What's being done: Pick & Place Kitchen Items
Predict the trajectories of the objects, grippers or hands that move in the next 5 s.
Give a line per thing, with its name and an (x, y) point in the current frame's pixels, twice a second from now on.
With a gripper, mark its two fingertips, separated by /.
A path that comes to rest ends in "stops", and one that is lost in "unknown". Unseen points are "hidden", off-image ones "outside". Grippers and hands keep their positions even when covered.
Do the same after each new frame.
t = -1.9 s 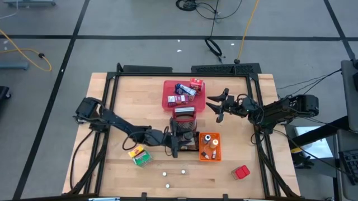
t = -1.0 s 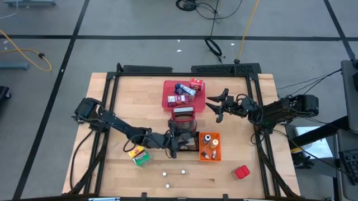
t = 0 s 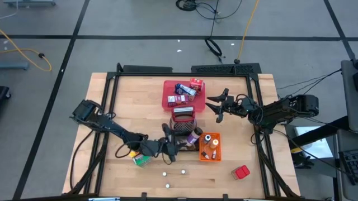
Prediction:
green box: (143, 159) hidden hidden (143, 159) (143, 159) (143, 159) (142, 158) (144, 156) (150, 148) (154, 123) (153, 98)
robot's left gripper: (185, 132)/(187, 143) (178, 151)/(178, 164) (166, 160)/(166, 171) (153, 157)/(154, 165) (153, 152)/(154, 160) (151, 153)/(152, 161) (150, 155)/(151, 160) (152, 157)/(152, 157) (155, 146)/(155, 146) (157, 120)/(157, 120) (156, 92)/(156, 92)

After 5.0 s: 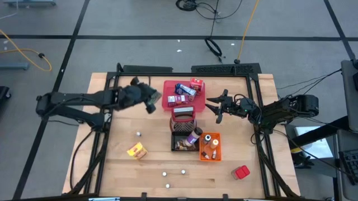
green box: (153, 97) (161, 90) (166, 85) (167, 85) stops
robot's left gripper: (157, 91)/(157, 91) (159, 77)/(159, 77) (168, 77)/(168, 77) (171, 77)/(171, 77) (170, 78)/(170, 78) (170, 78)/(170, 78) (171, 77)/(173, 79) (167, 78)/(170, 82) (156, 99)/(158, 104) (146, 124)/(147, 128) (140, 139)/(142, 143)

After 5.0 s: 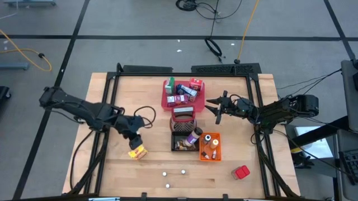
yellow box: (137, 151) (137, 152) (138, 152) (138, 152) (139, 155) (143, 147) (148, 130) (158, 112) (168, 95) (178, 89) (187, 94)
robot's left gripper: (140, 139)/(142, 143) (136, 141)/(141, 148) (135, 145)/(141, 154) (136, 148)/(139, 153) (136, 151)/(137, 152) (140, 144)/(141, 146) (145, 127)/(145, 128) (152, 107)/(153, 108) (163, 87)/(163, 88) (172, 88)/(172, 89) (182, 92)/(182, 93)

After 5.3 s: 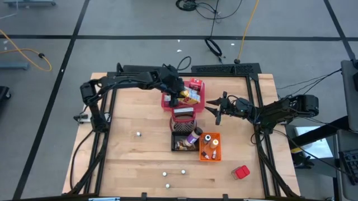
robot's left gripper: (184, 95)/(184, 96) (184, 93)/(184, 96) (186, 90)/(186, 96) (184, 82)/(185, 89) (151, 97)/(153, 103) (139, 116)/(141, 122) (134, 125)/(136, 131) (135, 129)/(137, 135) (137, 130)/(139, 136) (138, 131)/(140, 136) (139, 133)/(139, 134)

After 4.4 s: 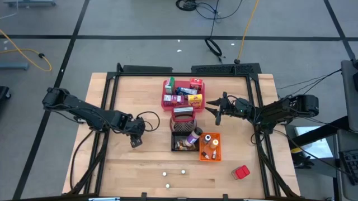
small white-capped bottle: hidden hidden hidden (157, 137) (166, 137) (176, 138) (186, 141) stops
robot's left gripper: (138, 130)/(140, 136) (139, 133)/(139, 134) (139, 134)/(139, 135) (155, 135)/(156, 136) (167, 132)/(166, 133) (178, 137)/(178, 138) (186, 140)/(186, 141) (186, 139)/(186, 140) (186, 138)/(186, 139) (186, 137)/(185, 140) (182, 129)/(181, 136)
robot's right gripper: (205, 107)/(206, 103) (205, 107)/(206, 103) (205, 107)/(206, 103) (204, 108)/(205, 104) (206, 130)/(203, 125) (195, 140)/(194, 135) (194, 142)/(193, 137) (187, 144)/(185, 139) (186, 142)/(186, 141) stops

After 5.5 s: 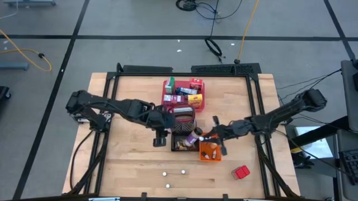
small white-capped bottle: (202, 139) (208, 140) (211, 144) (212, 150) stops
robot's left gripper: (170, 126)/(170, 132) (171, 127)/(171, 132) (171, 127)/(171, 132) (171, 127)/(171, 132) (165, 143)/(164, 149) (164, 165)/(162, 170) (162, 169)/(161, 174) (163, 172)/(161, 178) (166, 173)/(165, 178) (167, 173)/(166, 176) (169, 171)/(168, 173)
robot's right gripper: (202, 140)/(201, 139) (210, 140)/(210, 139) stops

